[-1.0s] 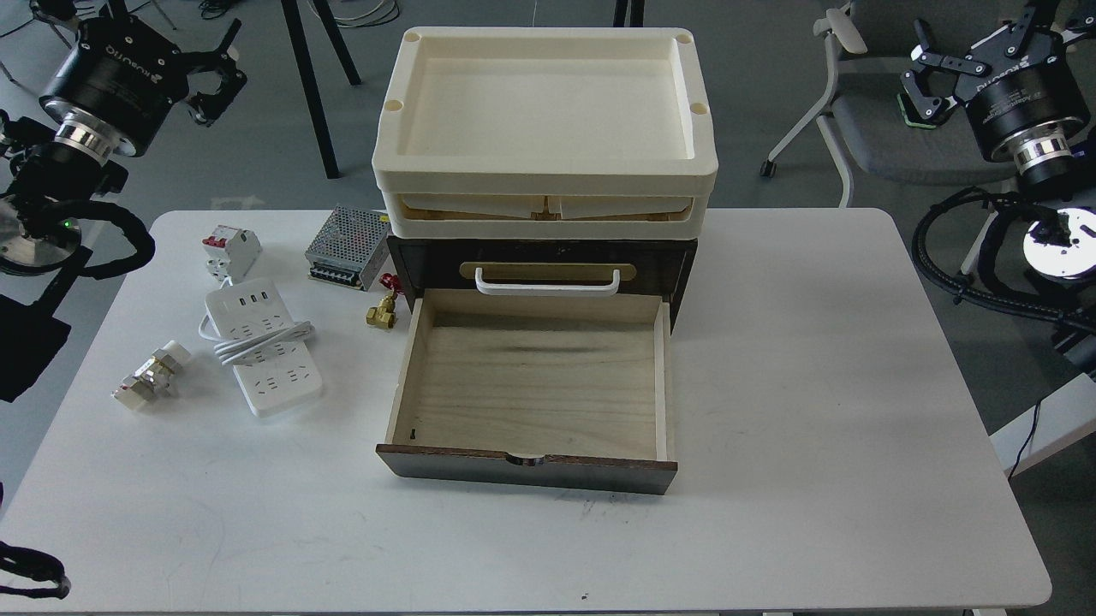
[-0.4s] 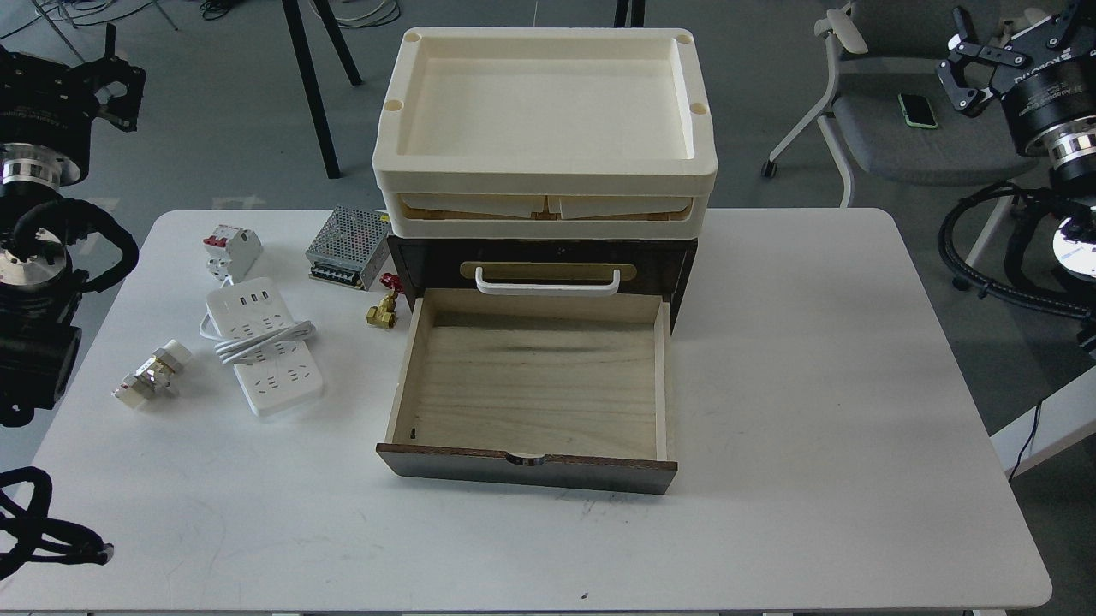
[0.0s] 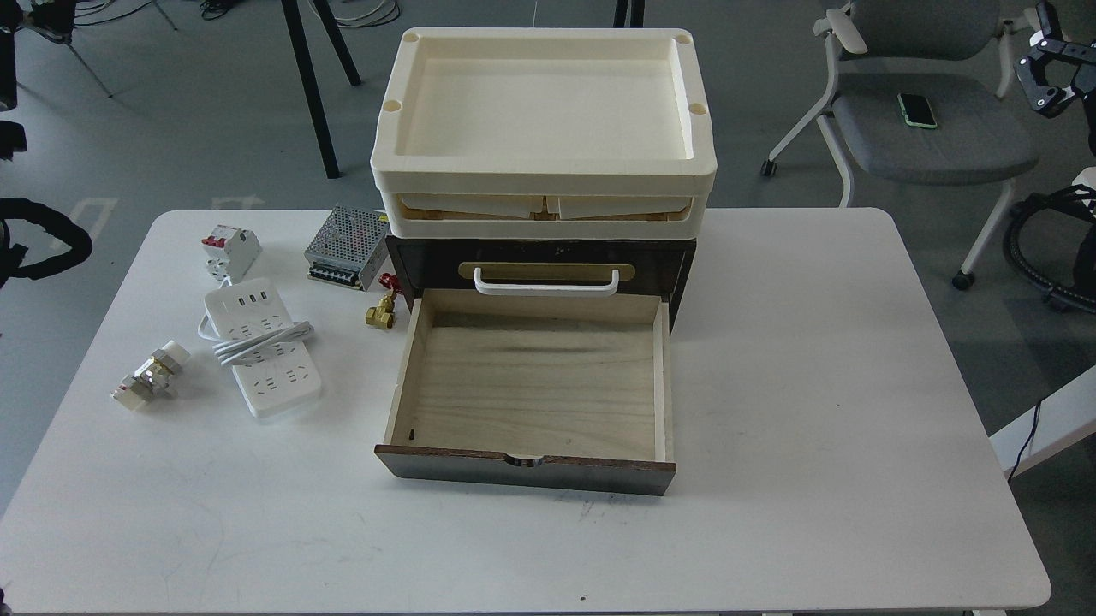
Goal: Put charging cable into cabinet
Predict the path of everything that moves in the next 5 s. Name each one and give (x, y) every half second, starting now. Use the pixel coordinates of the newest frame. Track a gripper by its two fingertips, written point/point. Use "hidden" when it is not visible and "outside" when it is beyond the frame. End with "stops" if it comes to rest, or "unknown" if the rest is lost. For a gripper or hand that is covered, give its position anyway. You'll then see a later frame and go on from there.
white power strip with cable: (264, 347) (264, 347) (264, 347) (264, 347) (264, 347) (267, 347) (233, 304) (361, 347) (512, 335) (483, 352) (529, 406)
robot's left gripper: outside (241, 25)/(222, 46) (293, 321)/(241, 286) (305, 339)/(255, 307) (288, 342)/(253, 316) (276, 327)/(276, 327) (235, 270)/(235, 270) (332, 302)/(332, 302) (499, 299)/(499, 299) (473, 318)/(473, 318) (513, 338)/(484, 350)
robot's right gripper: outside/(1053, 2) outside outside outside outside outside outside outside outside outside outside

